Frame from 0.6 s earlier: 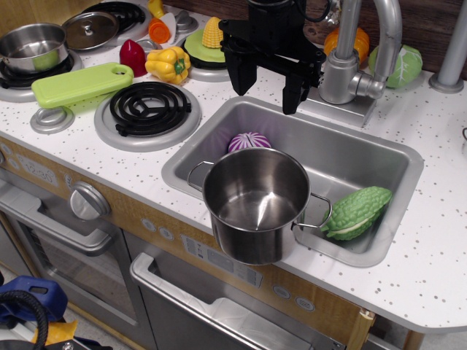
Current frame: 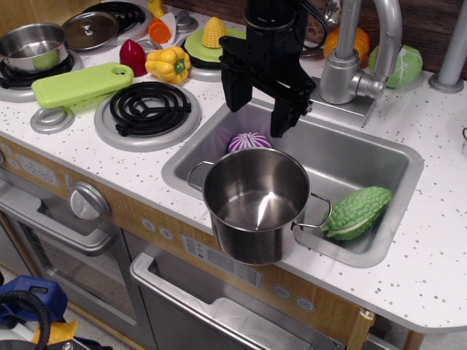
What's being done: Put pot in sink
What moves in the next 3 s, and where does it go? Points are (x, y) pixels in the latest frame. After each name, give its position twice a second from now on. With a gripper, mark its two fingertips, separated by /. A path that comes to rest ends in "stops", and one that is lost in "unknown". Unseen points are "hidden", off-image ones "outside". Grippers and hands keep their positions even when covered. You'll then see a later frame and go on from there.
tall steel pot with two handles: (257, 206) (257, 206) (257, 206) (266, 202) (271, 176) (276, 132) (285, 141)
black robot gripper: (234, 110)/(277, 136) (225, 127)/(265, 155) (216, 144)/(252, 174) (228, 163)/(247, 178) (237, 151)/(245, 157) (244, 108)/(252, 115) (254, 119)/(263, 125)

